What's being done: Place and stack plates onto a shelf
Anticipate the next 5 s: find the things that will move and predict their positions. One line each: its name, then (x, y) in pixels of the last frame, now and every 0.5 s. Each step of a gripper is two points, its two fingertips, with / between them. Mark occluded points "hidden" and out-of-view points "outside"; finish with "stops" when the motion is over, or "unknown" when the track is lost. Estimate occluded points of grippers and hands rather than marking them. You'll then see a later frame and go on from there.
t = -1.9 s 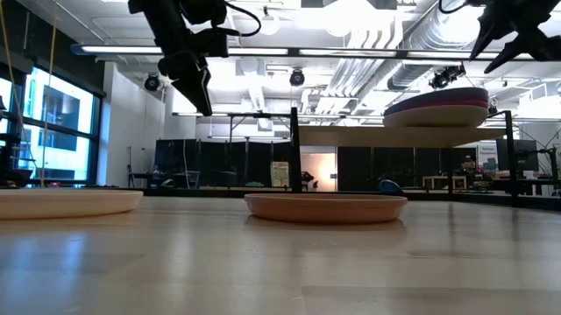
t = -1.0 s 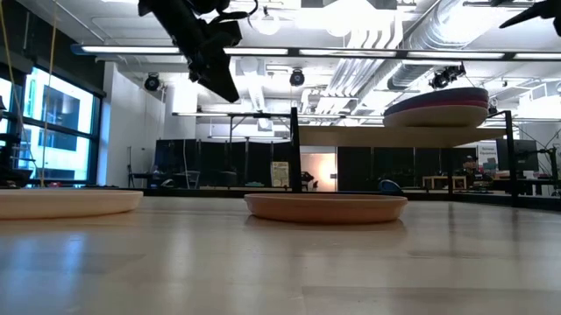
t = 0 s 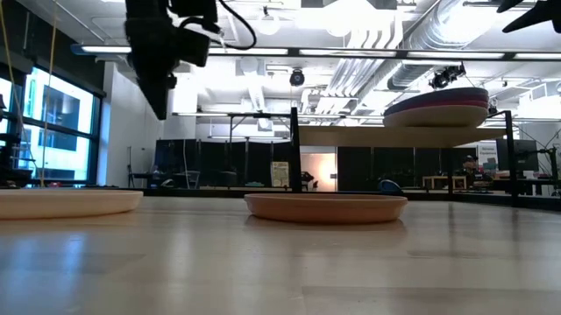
peach plate: (61, 203) (61, 203) (61, 203) (62, 203) (65, 203) (69, 203) (104, 178) (219, 98) (272, 73) (310, 61) (335, 60)
robot's left gripper: (163, 120)/(162, 116) (134, 141)/(124, 141) (111, 177)/(100, 179) (115, 186)/(104, 188) (107, 204)/(96, 206) (112, 202)/(111, 202) (140, 172)/(140, 172) (216, 97)/(216, 97) (279, 25)/(279, 25) (281, 39)/(281, 39) (305, 73)/(305, 73)

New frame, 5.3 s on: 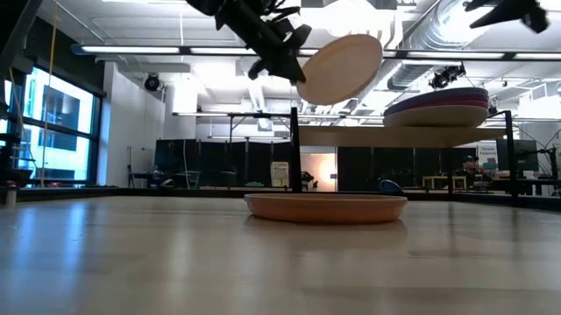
peach plate: (339, 70) (337, 73) (337, 75) (335, 79) (332, 83) (331, 85) (333, 83) (335, 81) (339, 83) (345, 88) (334, 101)
robot's left gripper: (303, 80)/(303, 80) (302, 80)/(302, 80) (301, 83)/(301, 83) (301, 85)/(301, 85) (299, 87)/(299, 87) (299, 86)/(299, 86) (299, 86)/(299, 86) (301, 83)/(301, 83) (303, 81)/(306, 80) (297, 53)/(302, 50) (293, 49)/(297, 46)
robot's right gripper: (461, 16)/(466, 28) (417, 33)/(421, 43) (379, 18)/(381, 29) outside (371, 26)/(376, 33) (350, 47)/(356, 51) (350, 64)/(355, 65) (355, 61)/(355, 62) (361, 65)/(361, 65) (370, 74)/(370, 74) (359, 91)/(359, 92)

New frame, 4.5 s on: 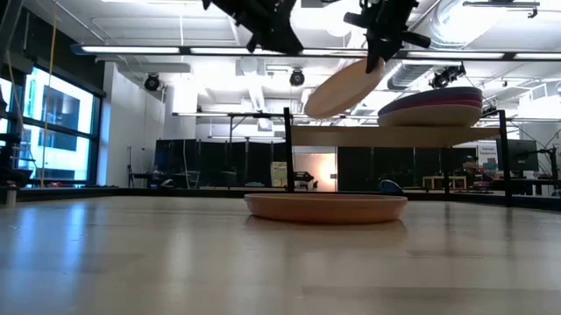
peach plate: (345, 88) (334, 101) (333, 107) (334, 117) stops
robot's left gripper: (297, 53)/(302, 50) (293, 49)/(297, 46) (292, 51)/(296, 49) (291, 52)/(295, 49) (271, 78)/(273, 76) (261, 100)/(264, 95) (257, 122)/(263, 117) (243, 121)/(249, 115) (169, 129)/(167, 129) (150, 113)/(147, 113) (152, 80)/(151, 78)
robot's right gripper: (370, 74)/(370, 74) (359, 91)/(359, 92) (360, 96)/(364, 97) (362, 97)/(369, 99) (355, 75)/(361, 78) (360, 64)/(366, 69) (363, 55)/(368, 61) (388, 69)/(393, 75) (399, 122)/(407, 127) (401, 165)/(411, 169) (388, 172)/(398, 176)

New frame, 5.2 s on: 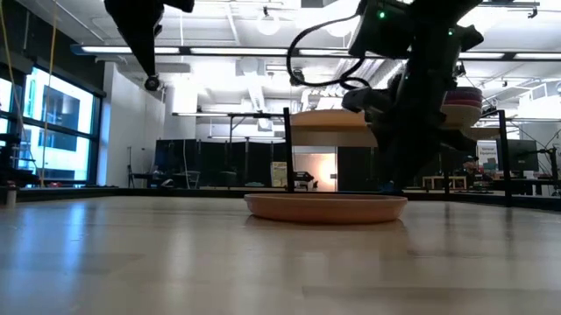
terracotta plate: (326, 208) (328, 208) (321, 205) (310, 146) (319, 114) (334, 93) (340, 90) (333, 104) (331, 106) (333, 108) (334, 109)
robot's left gripper: (152, 76)/(152, 74) (153, 76)/(152, 74) (153, 76)/(152, 74) (154, 76)/(151, 74) (158, 76)/(155, 75) (175, 81)/(175, 80) (178, 85)/(179, 84) stops
robot's right gripper: (385, 185)/(394, 188) (388, 213)/(398, 215) (393, 210)/(393, 211) (373, 134)/(373, 134) (370, 62)/(370, 62) (385, 57)/(385, 57) (376, 87)/(376, 87) (364, 100)/(364, 100) (368, 103)/(368, 103) (366, 103)/(371, 104) (363, 70)/(367, 72)

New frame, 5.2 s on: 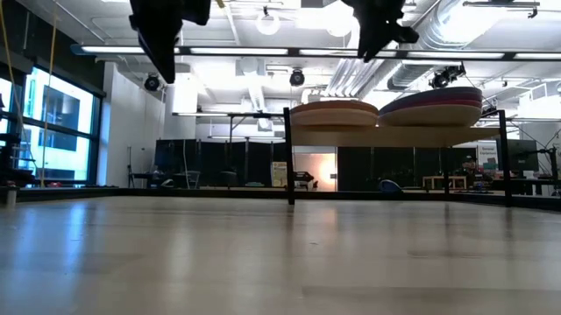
robot's left gripper: (172, 84)/(172, 82) (141, 73)/(136, 69) (115, 58)/(105, 52) (44, 25)/(23, 11) outside (17, 135)/outside outside outside outside (0, 177)/outside (127, 127)/(127, 127)
robot's right gripper: (361, 59)/(365, 62) (356, 41)/(360, 45) (357, 21)/(362, 26) (360, 11)/(364, 16) (362, 3)/(366, 9) (362, 3)/(366, 8) (362, 3)/(366, 8) (362, 3)/(365, 8) (362, 3)/(365, 8) (363, 4)/(366, 9) (362, 9)/(366, 13)

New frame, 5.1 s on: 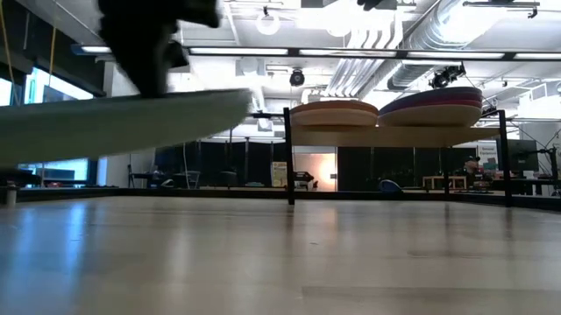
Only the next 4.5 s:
pale green plate: (103, 127) (249, 93) (302, 56) (308, 60) (309, 66) (311, 73) (311, 74) (310, 75) (311, 75) (319, 75)
robot's left gripper: (156, 119)/(156, 119) (239, 94)/(239, 94) (276, 56)/(276, 56) (282, 58)/(282, 58) (285, 71)/(285, 71) (284, 71)/(284, 71) (284, 71)/(284, 71) (284, 72)/(284, 72) (284, 71)/(285, 71) (283, 70)/(287, 68)
robot's right gripper: (362, 8)/(366, 12) (366, 6)/(370, 9) (368, 19)/(373, 21) (367, 25)/(372, 26) (349, 30)/(357, 33) (336, 27)/(343, 30) (331, 51)/(337, 53) (336, 60)/(337, 60) (337, 61)/(337, 61) (346, 61)/(346, 61)

